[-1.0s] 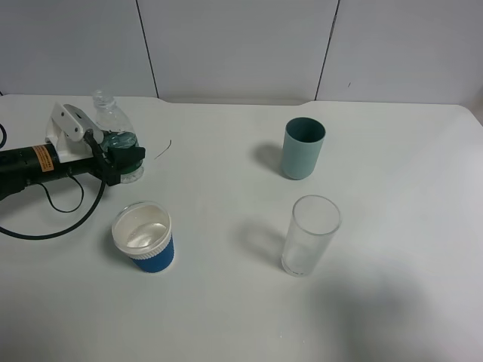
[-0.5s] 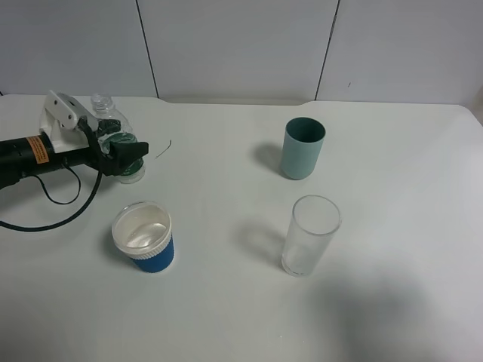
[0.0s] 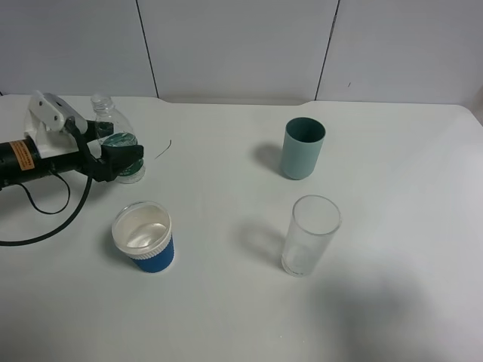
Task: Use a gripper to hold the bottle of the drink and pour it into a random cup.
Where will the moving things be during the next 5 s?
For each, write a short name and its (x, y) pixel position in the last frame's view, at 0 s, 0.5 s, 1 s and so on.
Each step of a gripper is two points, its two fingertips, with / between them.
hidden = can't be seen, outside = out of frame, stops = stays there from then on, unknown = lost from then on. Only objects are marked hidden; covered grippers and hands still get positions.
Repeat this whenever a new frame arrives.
gripper: (143, 152)/(113, 128) (110, 124)/(67, 108) (76, 96)/(20, 88) outside outside outside outside outside outside outside outside

